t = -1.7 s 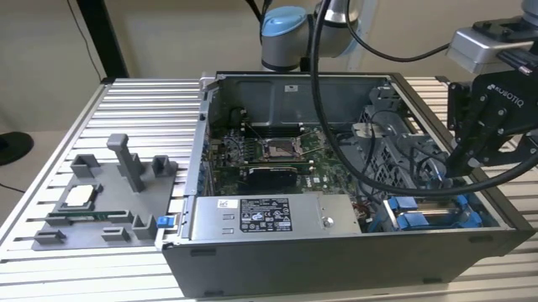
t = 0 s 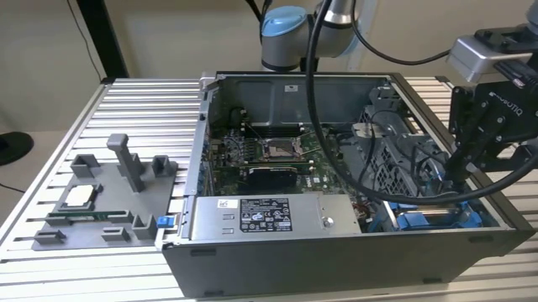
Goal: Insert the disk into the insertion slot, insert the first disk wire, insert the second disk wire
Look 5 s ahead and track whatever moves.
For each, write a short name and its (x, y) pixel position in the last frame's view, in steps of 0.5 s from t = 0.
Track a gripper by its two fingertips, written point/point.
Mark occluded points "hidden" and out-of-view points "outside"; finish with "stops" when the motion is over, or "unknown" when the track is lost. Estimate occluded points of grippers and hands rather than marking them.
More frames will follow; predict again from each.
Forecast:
gripper: (454, 172)/(454, 172) (456, 176)/(456, 176) (458, 179)/(458, 179) (460, 182)/(460, 182) (461, 183)/(461, 183) (461, 183)/(461, 183) (458, 184)/(458, 184) (455, 187)/(455, 187) (452, 190)/(452, 190) (453, 192)/(453, 192) (461, 191)/(461, 191)

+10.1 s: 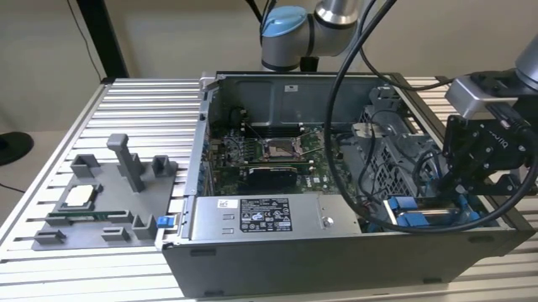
gripper: (445, 192)/(445, 192) (445, 192)/(445, 192) (444, 193)/(444, 193) (443, 194)/(443, 194) (443, 195)/(443, 195) (441, 197)/(441, 197) (431, 169)/(464, 218) (431, 169)/(464, 218) (433, 166)/(467, 216) (438, 158)/(474, 208) (443, 152)/(480, 202)

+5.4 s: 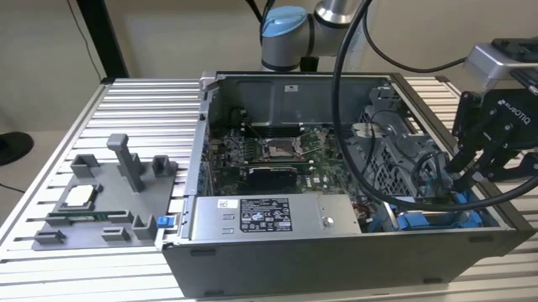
gripper: (445, 148)/(483, 198) (446, 147)/(485, 197) (446, 147)/(485, 197) (452, 146)/(491, 196) (459, 146)/(500, 196) (463, 147)/(504, 196) (464, 147)/(505, 196) (464, 147)/(505, 197) (463, 148)/(504, 197) (462, 150)/(502, 199) (459, 151)/(498, 200)

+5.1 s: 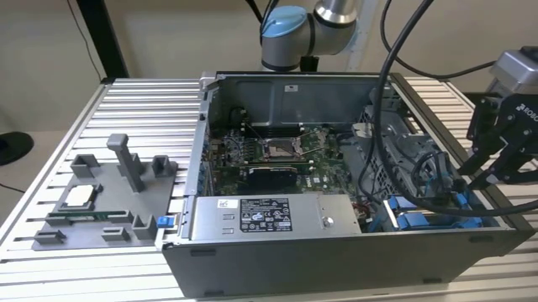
black disk data cable: (439, 168) (439, 168) (439, 168) (439, 168) (439, 168) (439, 168) (439, 168) (438, 164) (436, 160) (433, 160) (429, 160)
gripper: (458, 151)/(497, 200) (454, 151)/(492, 199) (452, 152)/(489, 200) (451, 153)/(488, 201) (461, 181)/(461, 181) (461, 181)/(461, 181) (460, 180)/(460, 180) (458, 177)/(458, 177) (455, 172)/(455, 172) (446, 172)/(446, 172) (437, 173)/(437, 173)

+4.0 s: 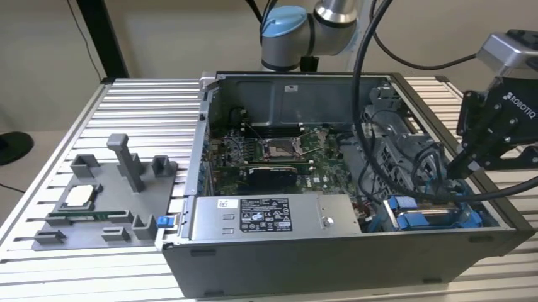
black disk data cable: (436, 160) (433, 160) (429, 160) (425, 160) (422, 161) (423, 164) (423, 167) stops
gripper: (455, 172)/(455, 172) (446, 172)/(446, 172) (437, 173)/(437, 173) (434, 174)/(434, 174) (434, 177)/(434, 177) (435, 180)/(435, 180) (435, 184)/(435, 184) stops

